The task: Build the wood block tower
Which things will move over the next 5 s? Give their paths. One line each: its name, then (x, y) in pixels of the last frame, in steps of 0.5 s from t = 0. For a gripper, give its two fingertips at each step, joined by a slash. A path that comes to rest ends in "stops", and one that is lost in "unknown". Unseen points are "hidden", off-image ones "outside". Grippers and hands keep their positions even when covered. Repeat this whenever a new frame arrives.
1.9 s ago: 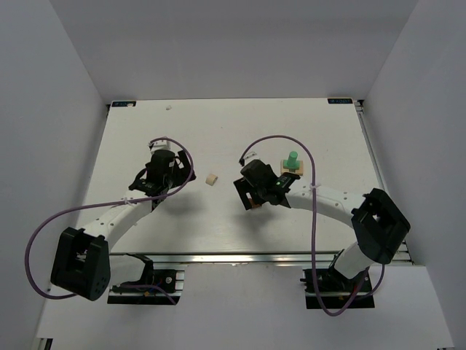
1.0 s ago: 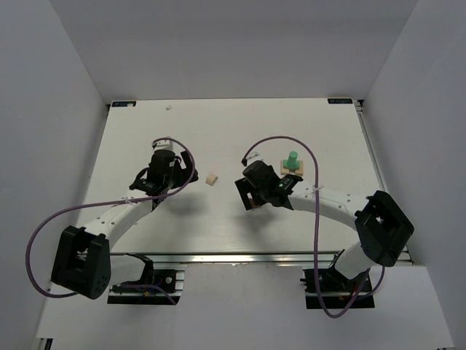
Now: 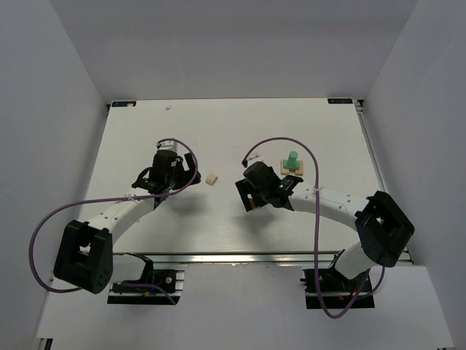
brown wood block: (255, 202) (255, 202) (255, 202) (255, 202) hidden (249, 188) (246, 188) (247, 184) (249, 182) hidden hidden
left gripper: (187, 154)/(156, 160) (188, 154)/(156, 161) (188, 155)/(157, 161) (188, 155)/(157, 161) (195, 161)/(167, 163) (234, 192)/(220, 171) (252, 199)/(237, 179) (252, 194)/(242, 180) (256, 190)/(248, 178) (266, 184)/(260, 173) (268, 187)/(266, 175)
right gripper: (248, 211)/(270, 202) (248, 211)/(270, 202) (248, 212)/(268, 203) (248, 213)/(265, 202) (250, 208)/(260, 201) (250, 192)/(251, 185) (248, 191)/(249, 186) (250, 189)/(251, 184) (263, 183)/(265, 178) (299, 166)/(303, 163) (309, 166)/(313, 162)

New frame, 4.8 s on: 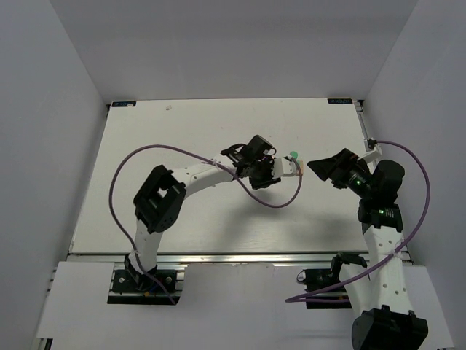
left gripper: (268, 186)/(266, 174) (267, 188)/(266, 177) (267, 193)/(265, 174) (268, 189)/(263, 165) (226, 130)/(195, 115) (184, 147)/(146, 156) (185, 150)/(145, 158) (187, 150)/(146, 158) (190, 150)/(149, 157) (191, 151)/(151, 157) (193, 151)/(153, 156)
right gripper: (308, 165)/(312, 161) (311, 168)/(315, 164) (311, 168)/(316, 165) (310, 170)/(326, 177) (273, 164)/(292, 179) (275, 195)/(268, 174) (270, 195)/(267, 174) (267, 191)/(268, 176) (267, 187)/(268, 176) (267, 185)/(269, 173) (267, 183)/(269, 172)

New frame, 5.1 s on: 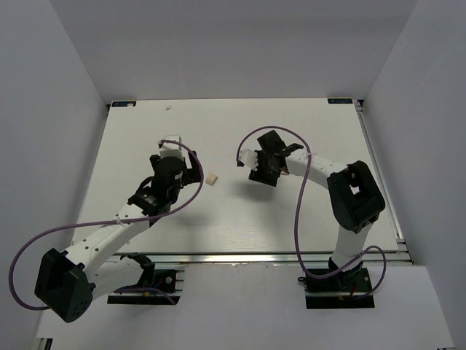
brown wood block: hidden (269, 174) (271, 171) (273, 167) (275, 166) (275, 166) (275, 166) (275, 166) (275, 166) hidden hidden
left gripper: (194, 152)/(153, 156) (195, 153)/(155, 157) (196, 154)/(156, 157) (197, 155)/(158, 157) (197, 155)/(159, 157) (197, 155)/(159, 157) (197, 155)/(158, 157) (187, 153)/(148, 162) (183, 158)/(145, 169) stops
right gripper: (267, 184)/(269, 172) (267, 179)/(270, 169) (269, 175)/(272, 165) (272, 170)/(275, 160) (274, 169)/(276, 160) (275, 171)/(278, 158) (272, 168)/(277, 151) (241, 175)/(241, 153) (222, 179)/(219, 154) (213, 182)/(208, 161) (209, 183)/(206, 170)

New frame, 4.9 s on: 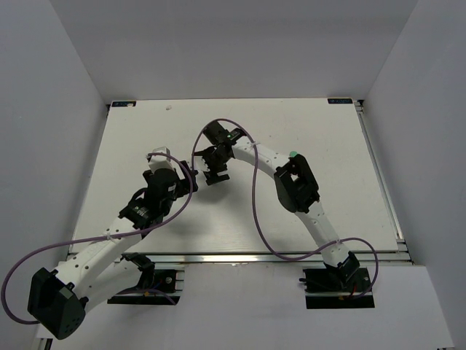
short pale wood cylinder: (211, 179) (211, 179) (212, 177) (232, 167) (272, 150) (293, 154) stops
left gripper: (183, 161)/(145, 172) (185, 162)/(148, 172) (186, 163)/(149, 172) (190, 154)/(155, 163) (195, 154)/(158, 162) (195, 156)/(158, 163) (197, 158)/(160, 163) stops
right gripper: (209, 183)/(205, 168) (210, 183)/(207, 173) (211, 181)/(208, 171) (232, 169)/(230, 160) (273, 153)/(272, 144) (295, 158)/(292, 149) stops

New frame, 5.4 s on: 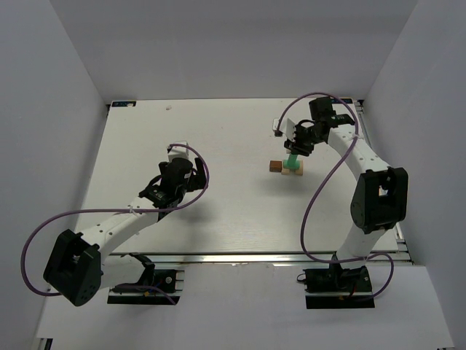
left gripper: (199, 158)/(161, 163) (199, 158)/(161, 163) (199, 158)/(161, 163) (199, 158)/(161, 163) (199, 158)/(162, 163) (199, 158)/(162, 163) (200, 158)/(162, 163) (200, 159)/(163, 163) (201, 159)/(163, 163) (198, 154)/(160, 161) (182, 146)/(145, 159)
right gripper: (293, 154)/(291, 144) (293, 155)/(291, 145) (294, 154)/(291, 145) (294, 155)/(291, 146) (294, 156)/(291, 146) (294, 156)/(291, 146) (294, 156)/(291, 147) (295, 158)/(291, 146) (296, 160)/(291, 142) (303, 152)/(308, 137) (311, 160)/(326, 160)

